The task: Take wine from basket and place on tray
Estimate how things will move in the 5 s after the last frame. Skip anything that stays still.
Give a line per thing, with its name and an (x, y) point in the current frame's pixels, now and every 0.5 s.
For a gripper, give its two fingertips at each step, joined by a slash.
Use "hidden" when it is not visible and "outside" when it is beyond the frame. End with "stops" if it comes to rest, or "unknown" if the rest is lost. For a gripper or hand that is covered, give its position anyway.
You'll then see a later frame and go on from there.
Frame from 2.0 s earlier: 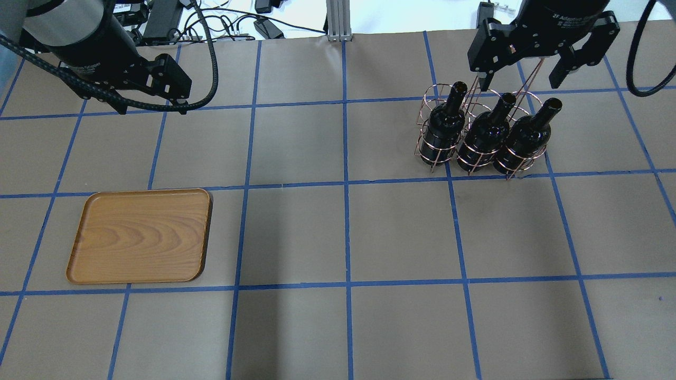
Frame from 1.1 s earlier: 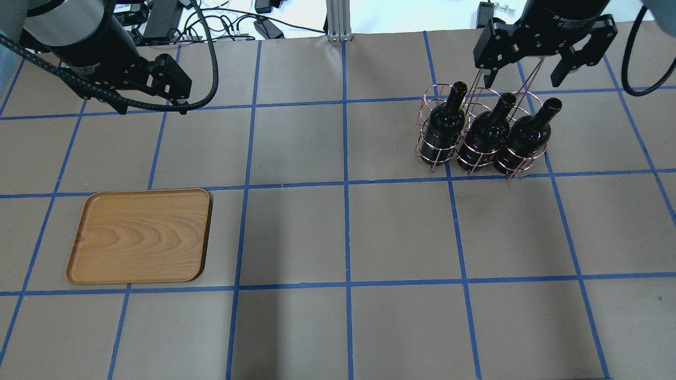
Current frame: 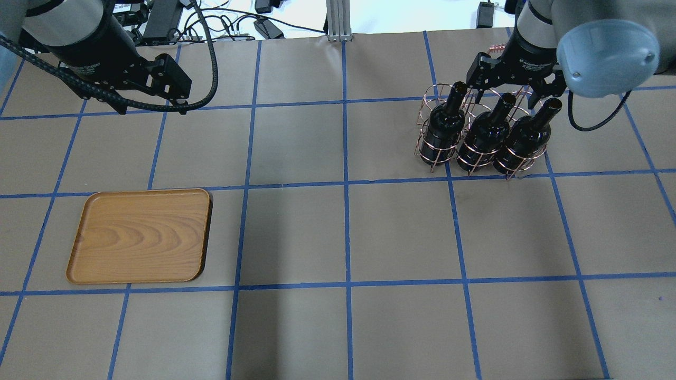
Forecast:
dark wine bottle: (487, 132) (487, 132) (487, 132) (487, 132) (488, 131) (491, 120) (502, 106) (466, 128) (380, 169) (322, 192) (314, 200)
robot's right gripper: (480, 97)/(530, 103) (489, 98)/(534, 103) (488, 102)/(530, 108) (490, 108)/(522, 112) (495, 110)/(514, 113) (497, 95)/(515, 98) (516, 64)/(537, 66) (495, 81)/(519, 85) (372, 136)/(393, 140) (312, 167)/(330, 170) (303, 180)/(319, 182)

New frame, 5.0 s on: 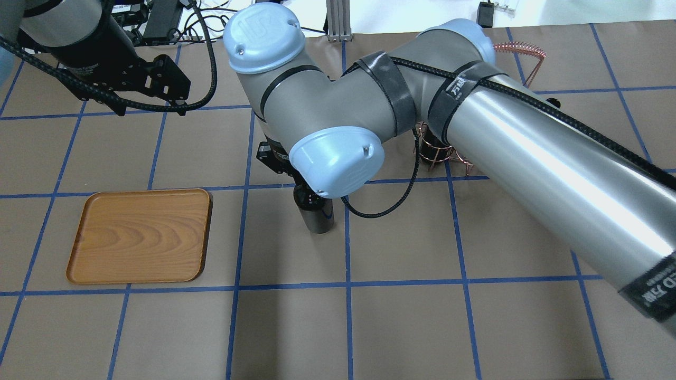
dark wine bottle: (314, 201) (315, 203) (315, 204) (315, 204) (315, 204) (315, 204) (315, 204) (298, 191) (158, 187) (118, 206) (105, 219)
robot's left gripper: (126, 112)/(182, 112) (126, 112)/(182, 112) (127, 112)/(183, 111) (171, 119)/(225, 113) (266, 154)/(316, 147) (282, 178)/(328, 176) (302, 184)/(320, 183) (253, 167)/(270, 167) (119, 160)/(137, 162) (63, 192)/(80, 194) (61, 197)/(77, 198)
robot's right gripper: (303, 180)/(319, 182) (300, 182)/(321, 184) (312, 142)/(361, 144) (409, 104)/(465, 97) (451, 106)/(511, 101) (453, 120)/(512, 115) stops

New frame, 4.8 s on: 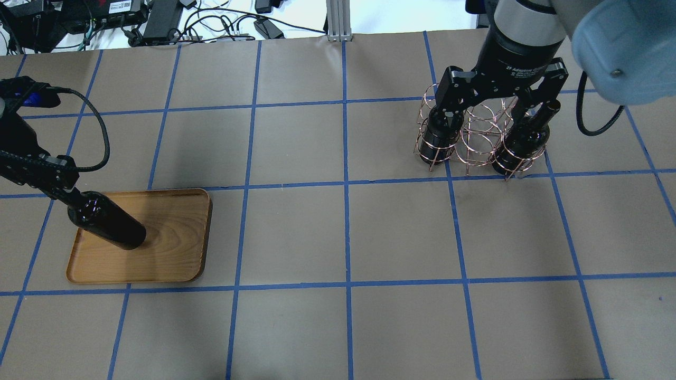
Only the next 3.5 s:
robot's left gripper: (59, 197)/(76, 198) (62, 195)/(78, 196) (58, 195)/(81, 196) (39, 171)/(81, 173) (76, 120)/(133, 114) (153, 101)/(210, 95) (158, 91)/(215, 89) (160, 91)/(216, 90)
robot's right gripper: (453, 123)/(512, 118) (452, 123)/(512, 118) (452, 123)/(511, 118) (451, 123)/(510, 119) (452, 123)/(511, 119) (452, 123)/(511, 119) (451, 115)/(510, 111) (449, 99)/(507, 94)

